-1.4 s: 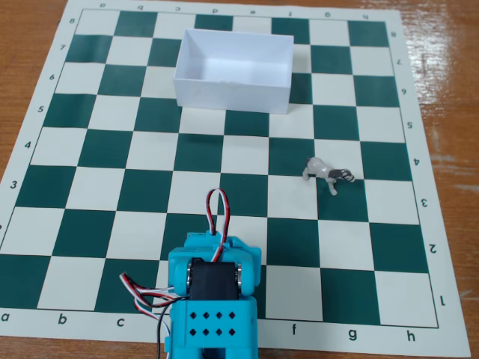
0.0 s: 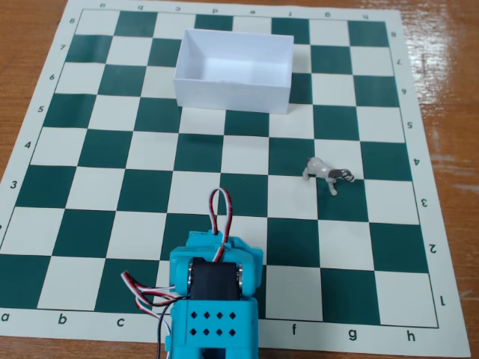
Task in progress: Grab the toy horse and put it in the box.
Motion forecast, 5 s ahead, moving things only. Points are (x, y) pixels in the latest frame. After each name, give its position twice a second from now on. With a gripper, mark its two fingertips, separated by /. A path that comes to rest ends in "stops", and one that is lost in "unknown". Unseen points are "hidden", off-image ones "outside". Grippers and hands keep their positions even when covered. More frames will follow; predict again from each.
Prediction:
grey toy horse: (327, 174) (327, 174) (327, 174) hidden hidden (326, 178) (304, 139) (269, 75) (237, 26) hidden hidden
gripper: outside (224, 343)/(223, 344) (264, 276)/(219, 301) (265, 288)/(218, 294) (281, 272)/(241, 274) (277, 269)/(262, 270) (290, 246)/(288, 247) (271, 69)/(270, 73) (236, 68)/(235, 71) (232, 84)/(229, 95) (231, 95)/(227, 116)

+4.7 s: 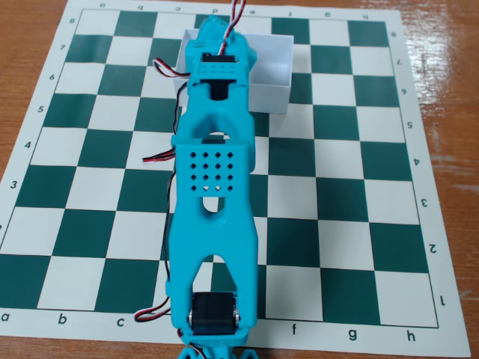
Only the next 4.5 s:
gripper: (231, 90)/(227, 109) (235, 100)/(234, 103) (233, 207)/(233, 207) (230, 309)/(230, 309) outside outside stops

